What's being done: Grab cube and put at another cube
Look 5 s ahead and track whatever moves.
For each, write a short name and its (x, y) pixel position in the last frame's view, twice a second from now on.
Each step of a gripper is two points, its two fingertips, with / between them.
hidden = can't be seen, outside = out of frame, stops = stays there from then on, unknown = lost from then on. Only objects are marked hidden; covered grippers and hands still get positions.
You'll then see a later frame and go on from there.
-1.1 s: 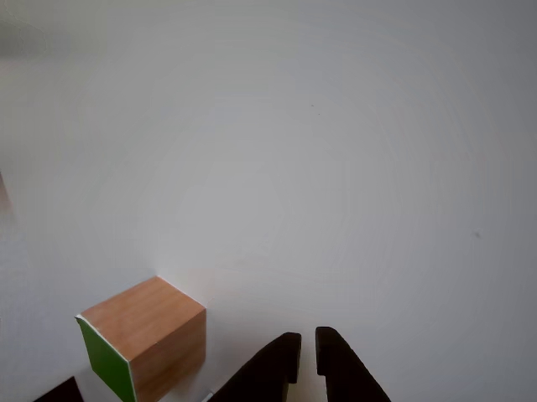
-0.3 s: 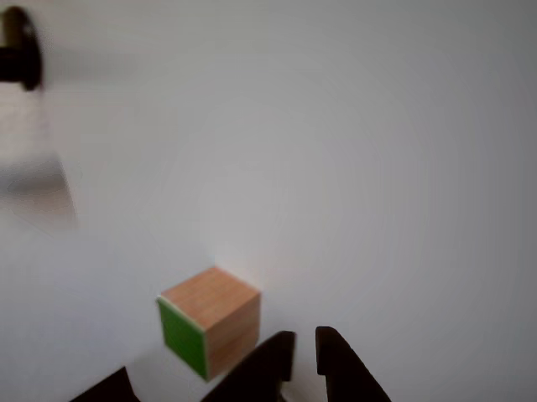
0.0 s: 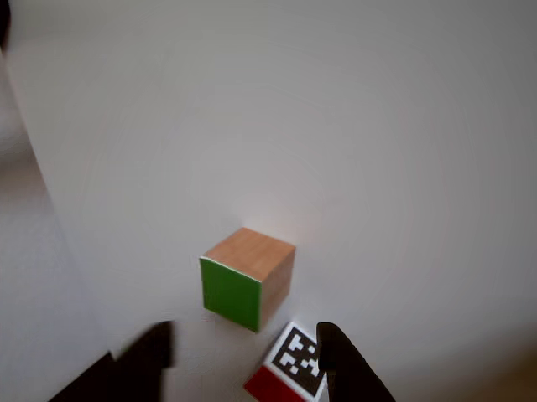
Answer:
wooden block with green top: (248, 277) (224, 268) (192, 262) (189, 343) (144, 347) (185, 343) (225, 338) (225, 338) (225, 338) (225, 338) (271, 323)
black robot gripper: (168, 322)/(323, 324) (60, 343)/(323, 323) (42, 348)/(324, 322) (39, 350)/(323, 323) (38, 351)/(323, 323) (86, 339)/(323, 323) (133, 327)/(323, 323) (133, 327)/(323, 323) (133, 327)/(323, 323) (133, 327)/(323, 323) (113, 331)/(323, 324)

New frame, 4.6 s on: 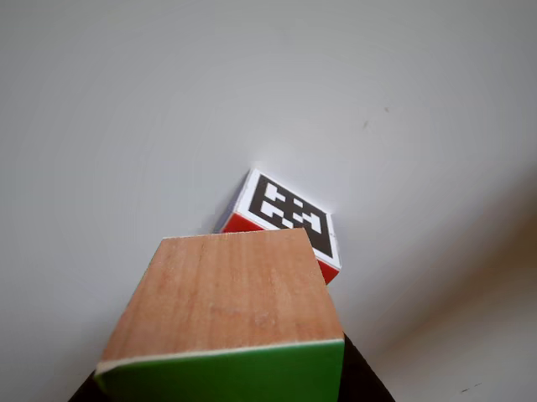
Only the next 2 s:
wooden block with green top: (225, 338) (282, 319) (339, 299) (396, 280) hidden
black robot gripper: (133, 327)/(323, 323) (108, 332)/(323, 324) (83, 338)/(323, 324) (58, 344)/(323, 325) (245, 322)/(322, 324)

